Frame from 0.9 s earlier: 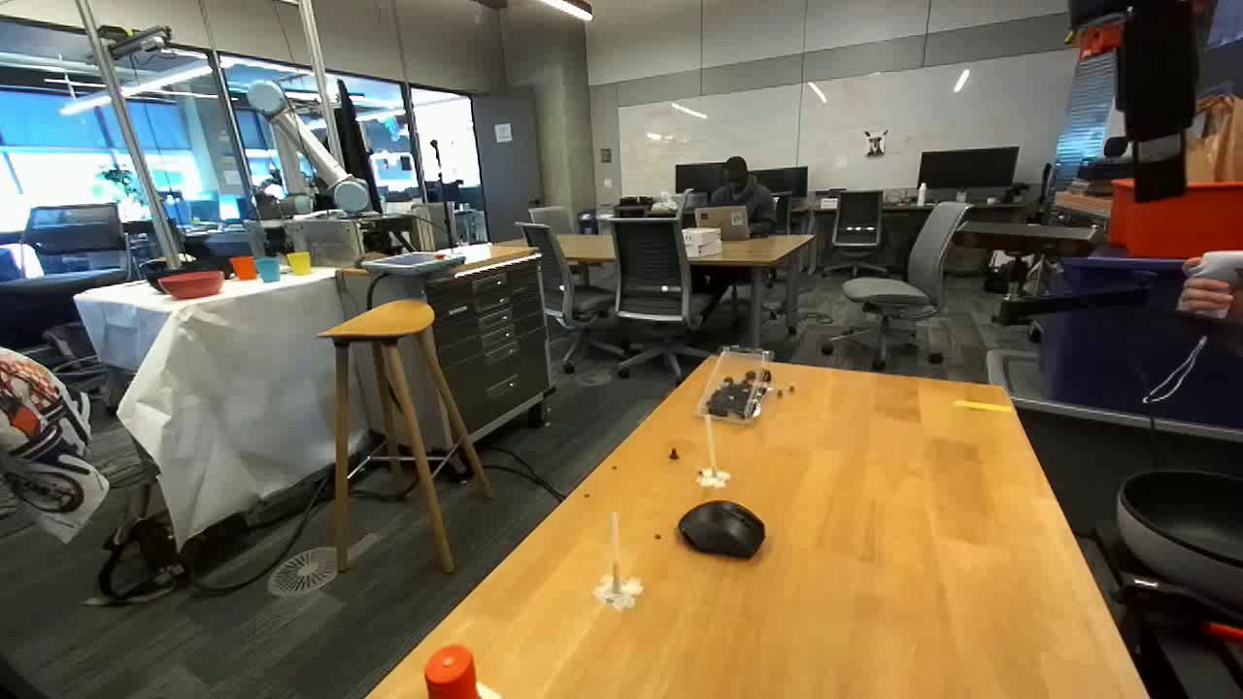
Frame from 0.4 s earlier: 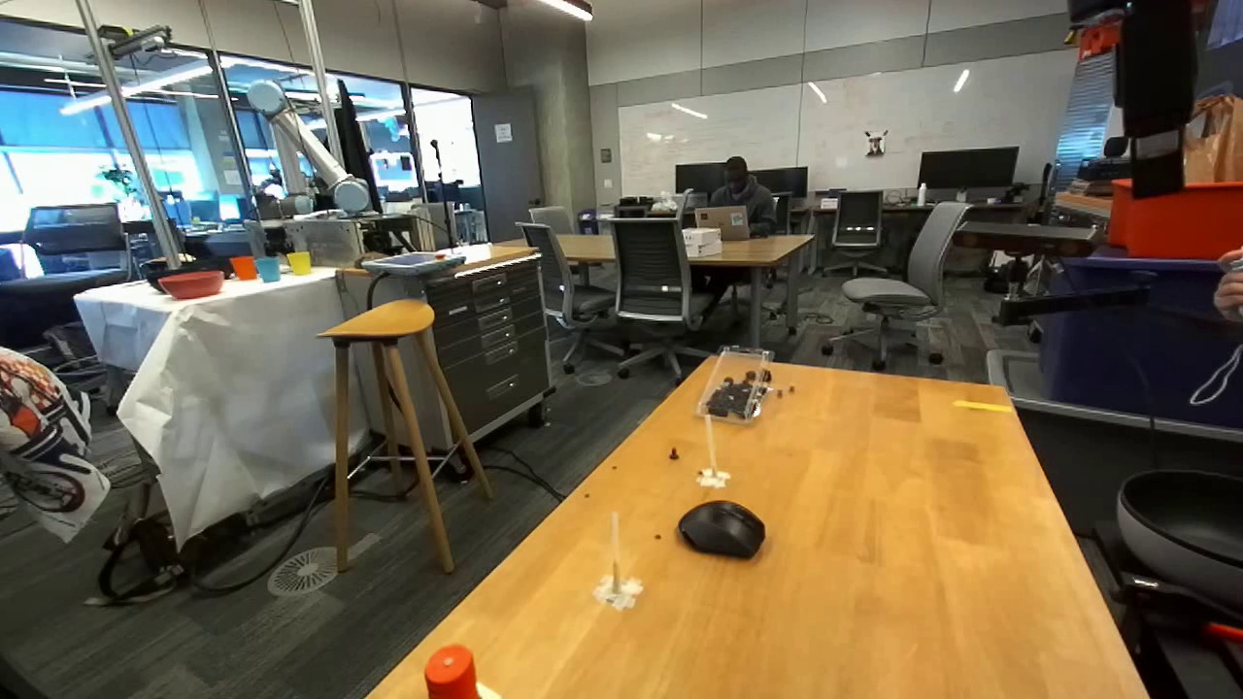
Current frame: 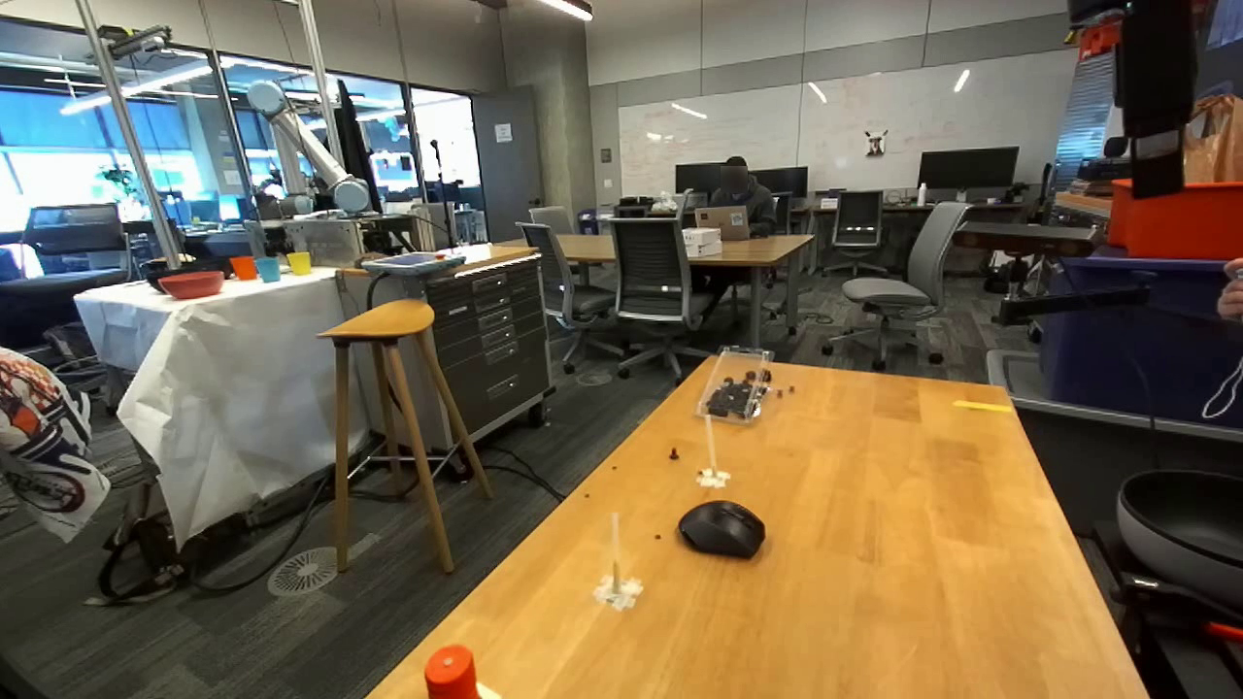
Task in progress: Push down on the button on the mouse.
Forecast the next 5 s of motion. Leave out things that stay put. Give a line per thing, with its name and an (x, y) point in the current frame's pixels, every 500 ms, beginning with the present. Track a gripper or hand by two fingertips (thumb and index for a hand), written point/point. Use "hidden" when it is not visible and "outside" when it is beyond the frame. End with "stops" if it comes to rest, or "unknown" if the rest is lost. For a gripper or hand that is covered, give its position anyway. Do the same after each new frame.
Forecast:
human hand: (1239, 262)/(1225, 268) (1191, 278)/(1173, 281) (1141, 303)/(1122, 304) (1107, 330)/(1087, 329) (1066, 364)/(1046, 360) (1044, 388)/(1026, 386) (1038, 407)/(1018, 404) (1040, 424)/(1021, 422) (1046, 441)/(1025, 440) (1049, 448)/(1027, 448) (1069, 417)/(1047, 414)
gripper: (1151, 171)/(1155, 193) (1138, 182)/(1139, 208) (1037, 225)/(1015, 255) (931, 294)/(915, 305) (866, 360)/(866, 360) (826, 417)/(826, 417) (800, 460)/(799, 461) (789, 493)/(789, 493) (780, 511)/(779, 511) (765, 525)/(765, 526) (761, 527)/(760, 527)

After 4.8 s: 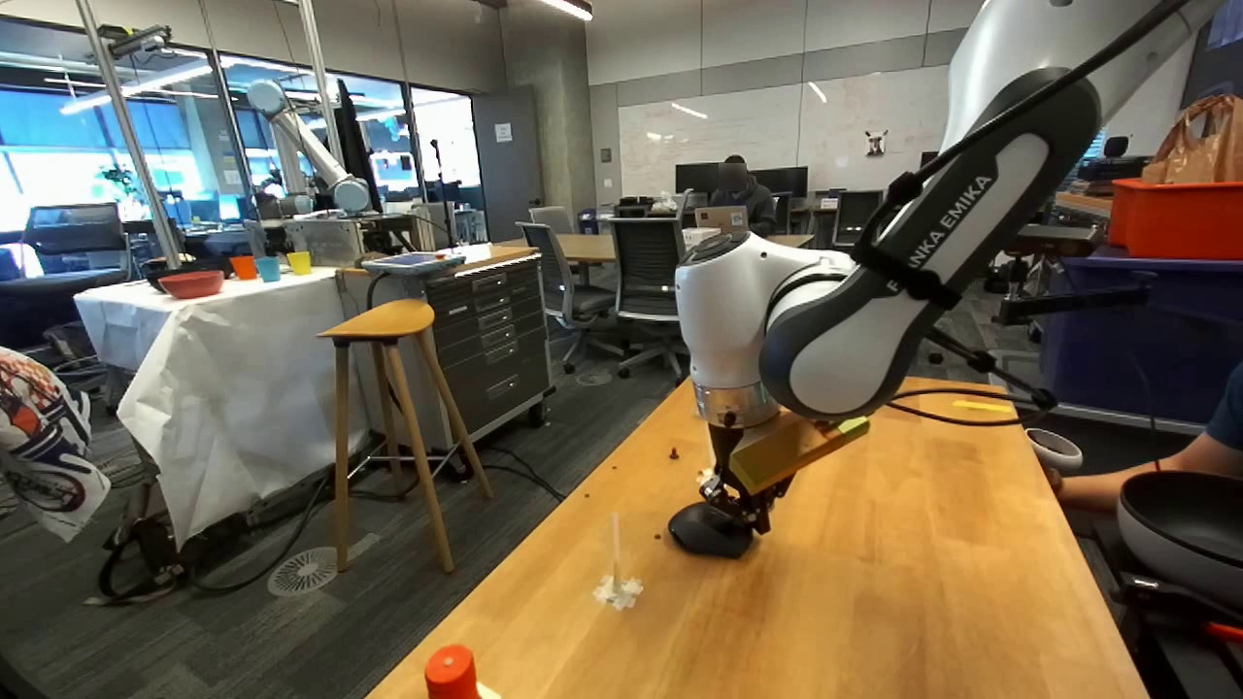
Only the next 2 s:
human hand: (1049, 445)/(1027, 443) (1100, 376)/(1077, 372) (1120, 335)/(1097, 333) (1138, 296)/(1115, 297) (1154, 262)/(1130, 266)
gripper: (761, 526)/(760, 527) (759, 523)/(759, 524) (758, 443)/(758, 444) (839, 345)/(836, 346) (912, 281)/(912, 284)

